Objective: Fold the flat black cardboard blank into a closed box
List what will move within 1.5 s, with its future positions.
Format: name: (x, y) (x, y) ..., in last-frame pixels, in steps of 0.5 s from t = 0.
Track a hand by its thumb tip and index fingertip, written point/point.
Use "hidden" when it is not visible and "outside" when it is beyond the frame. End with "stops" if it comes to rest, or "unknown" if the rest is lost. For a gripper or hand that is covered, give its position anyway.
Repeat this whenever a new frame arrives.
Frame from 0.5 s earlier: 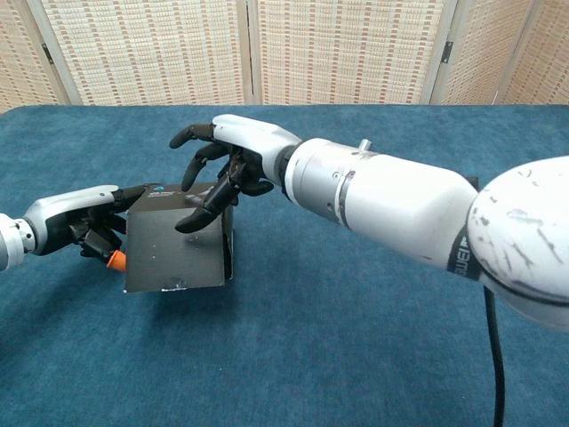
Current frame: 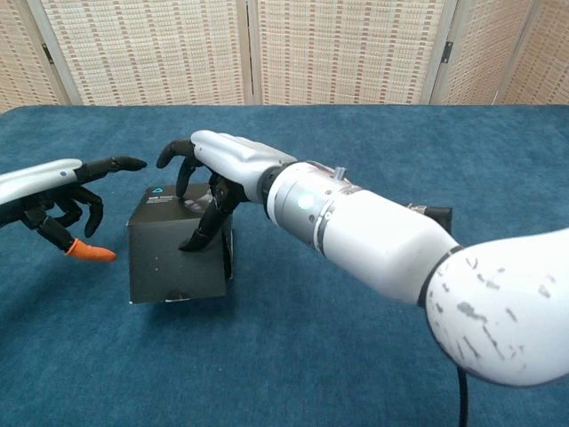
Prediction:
black cardboard box: (180, 242) (182, 242) (185, 236) (191, 234)
left robot hand: (115, 256)/(147, 165) (111, 230)/(143, 129) (107, 228)/(139, 128) (57, 212)/(83, 113)
right robot hand: (180, 248)/(159, 166) (191, 266)/(165, 219) (197, 261)/(172, 221) (240, 191)/(207, 117)

